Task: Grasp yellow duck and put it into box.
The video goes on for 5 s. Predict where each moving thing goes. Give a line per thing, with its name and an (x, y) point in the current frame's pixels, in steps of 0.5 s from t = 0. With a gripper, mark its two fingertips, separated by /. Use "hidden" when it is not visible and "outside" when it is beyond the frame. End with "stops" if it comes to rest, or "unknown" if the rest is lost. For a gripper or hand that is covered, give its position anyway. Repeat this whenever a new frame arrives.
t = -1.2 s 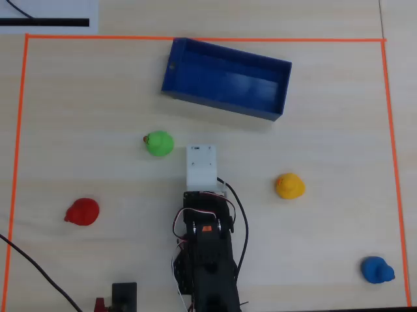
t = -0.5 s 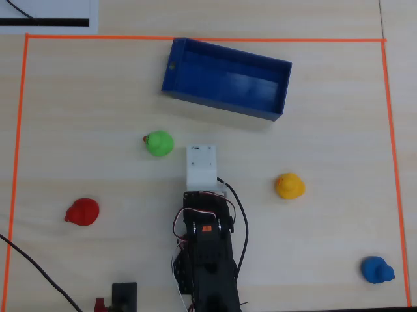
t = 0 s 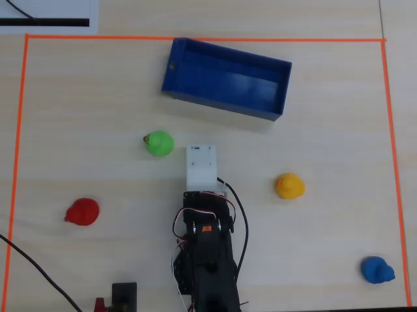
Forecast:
gripper: (202, 194)/(202, 194) (202, 194)/(202, 194) (202, 194)/(202, 194) (202, 194)/(202, 194) (205, 194)/(203, 194) (240, 124)/(233, 122) (330, 158)/(316, 133) (321, 187)/(305, 155) (306, 199)/(285, 169) (303, 196)/(297, 188) (312, 191)/(310, 188)

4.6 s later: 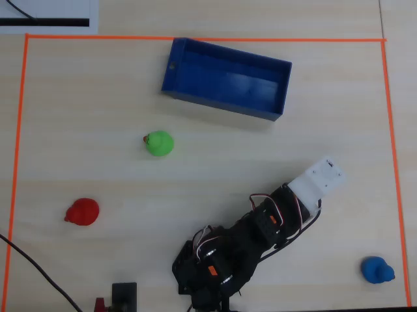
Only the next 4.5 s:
yellow rubber duck: hidden hidden (285, 103) (269, 83) (249, 68) (242, 68) (241, 80) (239, 92) stops
gripper: (305, 195)/(301, 190) (317, 185)/(315, 181) (279, 120)/(277, 117) (265, 83)/(262, 80) (242, 62)/(238, 60) (252, 70)/(245, 67) (252, 80)/(230, 68) (251, 98)/(251, 98) (207, 188)/(207, 188) (206, 195)/(206, 195)

